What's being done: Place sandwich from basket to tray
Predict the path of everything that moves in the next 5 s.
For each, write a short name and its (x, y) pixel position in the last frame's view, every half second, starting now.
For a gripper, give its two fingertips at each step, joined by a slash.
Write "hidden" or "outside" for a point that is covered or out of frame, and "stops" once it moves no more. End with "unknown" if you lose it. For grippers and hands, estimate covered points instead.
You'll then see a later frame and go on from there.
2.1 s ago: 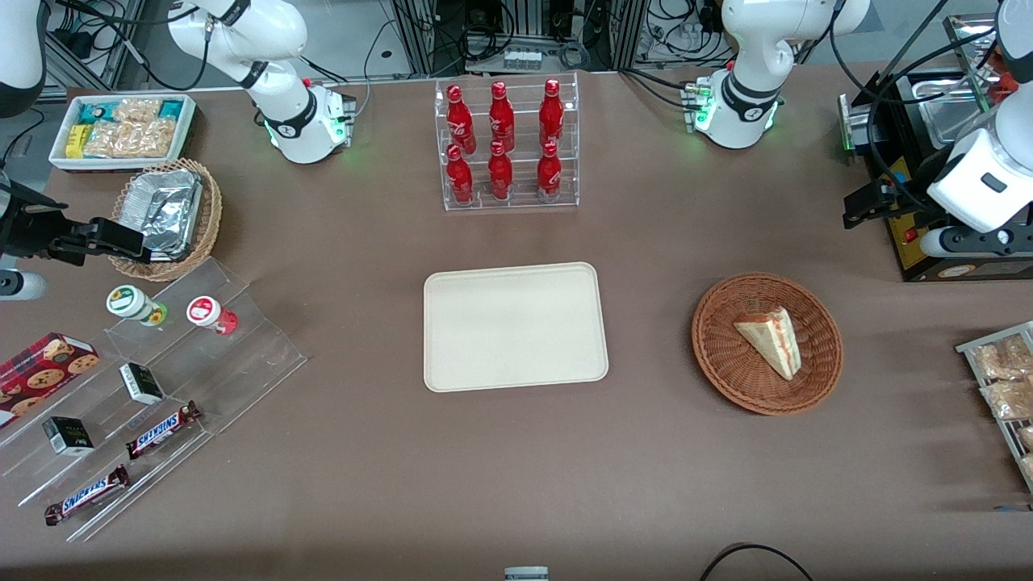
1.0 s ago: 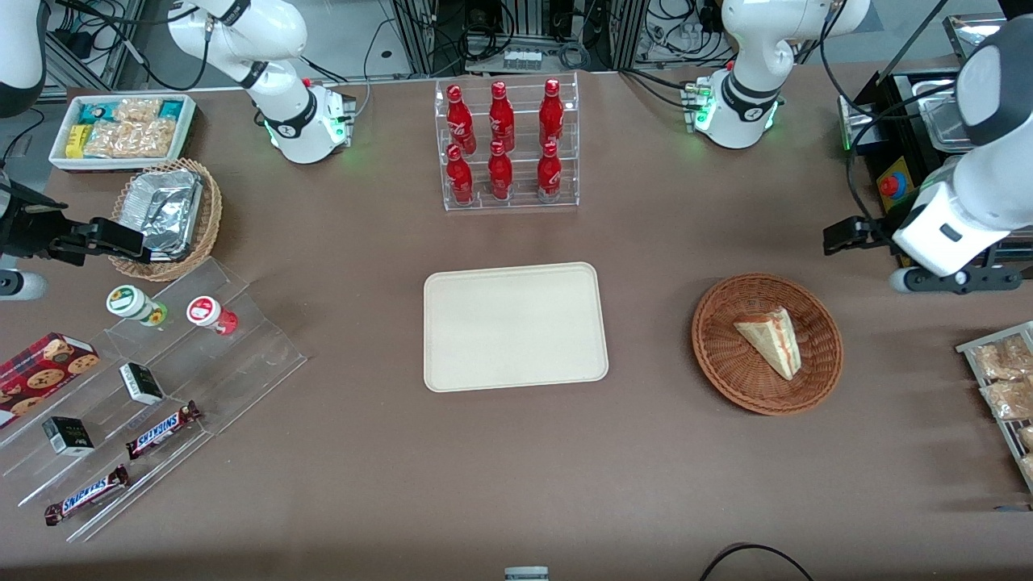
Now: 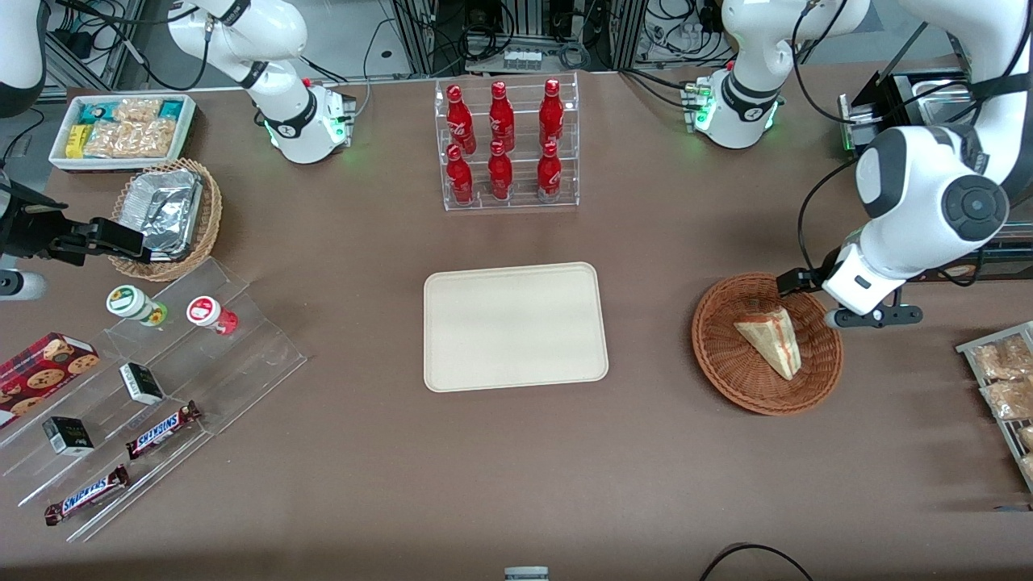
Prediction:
triangular sandwich: (772, 341) (772, 341) (772, 341) (772, 341) (772, 341) (772, 341) (769, 340) (751, 334) (728, 330) (667, 335) (598, 335)
gripper: (783, 293)/(832, 290) (777, 309)/(821, 297) (773, 327)/(809, 306) (770, 335)/(802, 308) (765, 339)/(796, 313) (758, 344)/(787, 318) (761, 337)/(773, 327) (762, 321)/(771, 315) (726, 316)/(733, 313) (661, 309)/(668, 307) (590, 317)/(598, 316)

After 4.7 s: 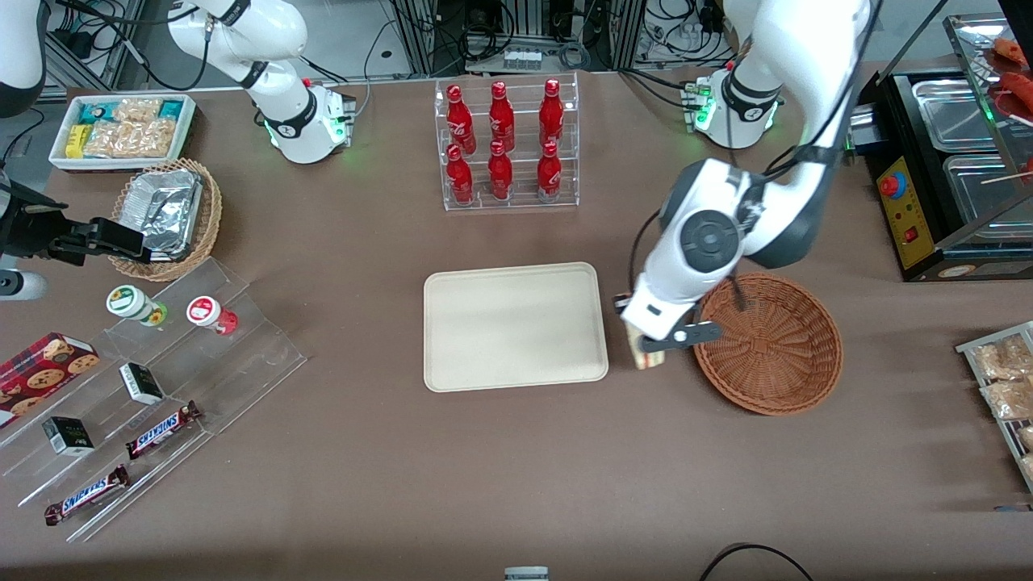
triangular sandwich: (644, 336) (578, 334) (538, 331) (522, 327) stops
gripper: (636, 312)/(644, 310) (568, 315)/(576, 314) (530, 310)/(537, 309) (518, 311)/(525, 311) (517, 311)/(524, 311) (514, 311)/(527, 310) (493, 314)/(535, 310) (490, 307)/(537, 304) (516, 310)/(567, 307) (610, 318)/(664, 317) (717, 308)/(774, 310)

